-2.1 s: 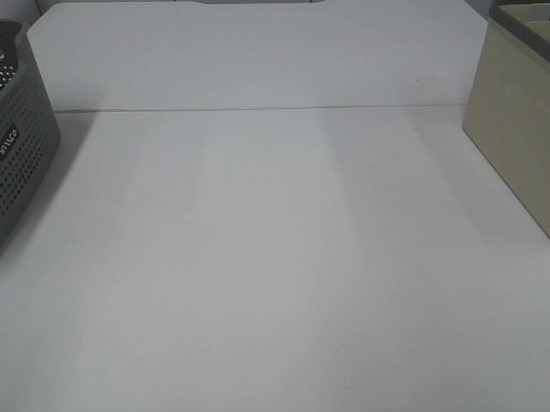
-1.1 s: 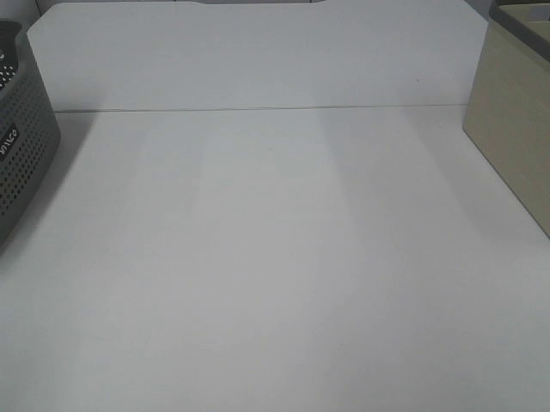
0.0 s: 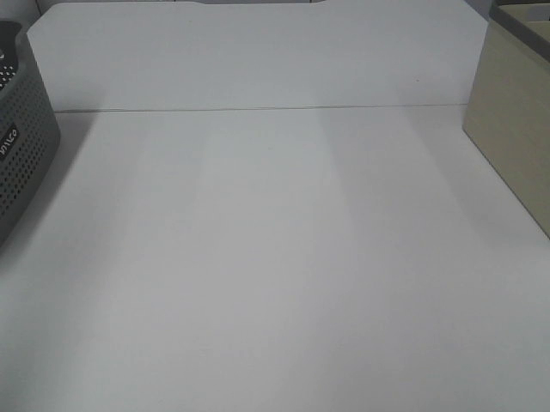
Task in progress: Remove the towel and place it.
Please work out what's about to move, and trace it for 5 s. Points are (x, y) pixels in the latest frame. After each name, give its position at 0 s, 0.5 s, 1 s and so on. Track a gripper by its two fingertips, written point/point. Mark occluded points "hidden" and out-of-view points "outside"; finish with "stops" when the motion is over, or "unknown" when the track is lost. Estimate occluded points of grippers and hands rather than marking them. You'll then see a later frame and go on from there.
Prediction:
blue towel: hidden hidden hidden hidden hidden hidden hidden hidden hidden (23, 53) (82, 74)

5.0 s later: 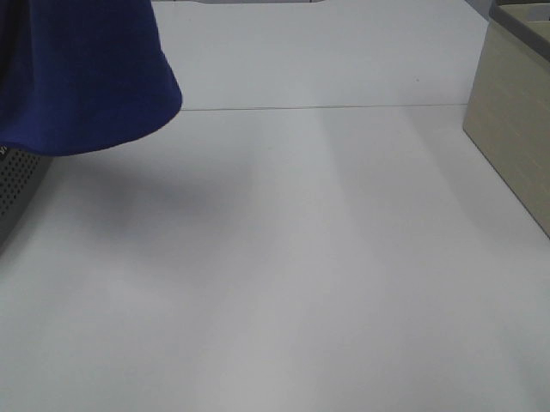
blue towel: (82, 74) (114, 85) (144, 94) (155, 94) (166, 94) (222, 114) (321, 140) (385, 133) (365, 110) (310, 108) (260, 84)
right gripper: outside (480, 142)/(538, 102) (323, 154)/(365, 112) (289, 147)/(316, 119) (254, 139)/(267, 126) (301, 72)/(307, 65) (374, 9)/(379, 3) (434, 17)/(439, 10) (488, 24)/(493, 17) outside outside

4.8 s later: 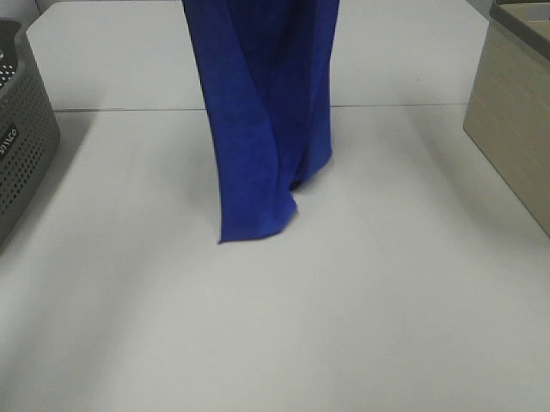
blue towel: (261, 99) (257, 62) (245, 67) (245, 82) (269, 69) (293, 53) (292, 57) (299, 56) (303, 106) (307, 168) (311, 230)

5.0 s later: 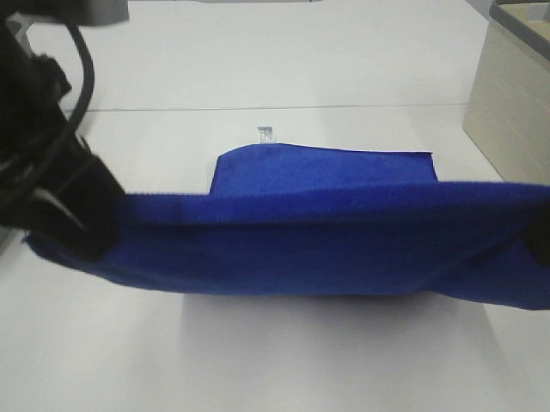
blue towel: (311, 230) (318, 286) (325, 296) stops
left gripper: (96, 254)/(108, 247) outside outside outside outside outside outside (189, 379)/(251, 401) (154, 241)/(210, 246) (146, 183)/(195, 181) (150, 149)/(193, 143)
right gripper: (526, 239)/(533, 247) (524, 388)/(531, 397) outside outside outside outside outside outside (467, 255)/(522, 248) (433, 169)/(477, 170) (415, 131)/(452, 136)

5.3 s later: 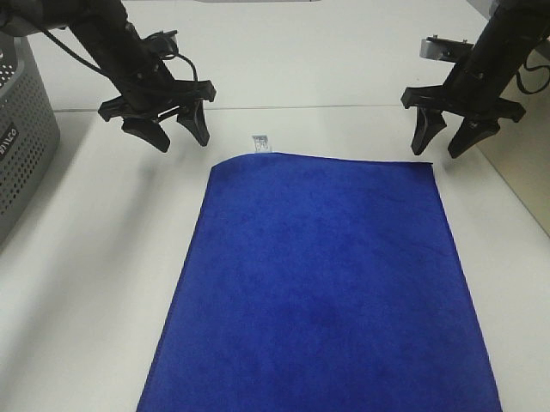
blue towel: (321, 298) (321, 298) (321, 298) (321, 298) (321, 298) (320, 297) (307, 289) (293, 275) (290, 268) stops
left gripper: (164, 151)/(205, 145) (183, 161)/(223, 155) (204, 170)/(241, 163) (215, 171)/(252, 163) (224, 168)/(258, 165) (237, 164)/(251, 162) (238, 140)/(242, 138) (228, 105)/(233, 103) (221, 97)/(227, 95) (220, 111)/(225, 109) (220, 119)/(225, 117)
right gripper: (417, 154)/(454, 157) (419, 171)/(455, 172) (419, 180)/(454, 180) (414, 178)/(449, 178) (389, 175)/(423, 174) (391, 174)/(405, 174) (380, 154)/(385, 154) (369, 112)/(373, 113) (365, 101)/(370, 102) (360, 115)/(366, 116) (359, 120)/(364, 120)

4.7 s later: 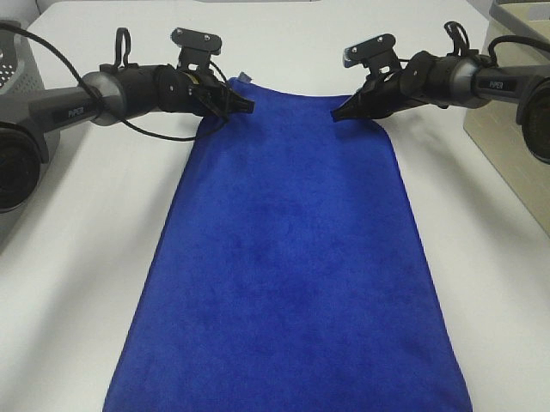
left gripper: (220, 116)/(225, 114) (220, 121)/(225, 119) (215, 124)/(225, 118) (202, 115)/(220, 109) (173, 82)/(206, 83) (144, 49)/(192, 57) outside outside outside outside outside
right gripper: (359, 118)/(364, 119) (359, 120)/(364, 121) (356, 118)/(367, 119) (357, 107)/(378, 107) (369, 82)/(403, 76) (381, 57)/(427, 44) outside outside outside outside outside

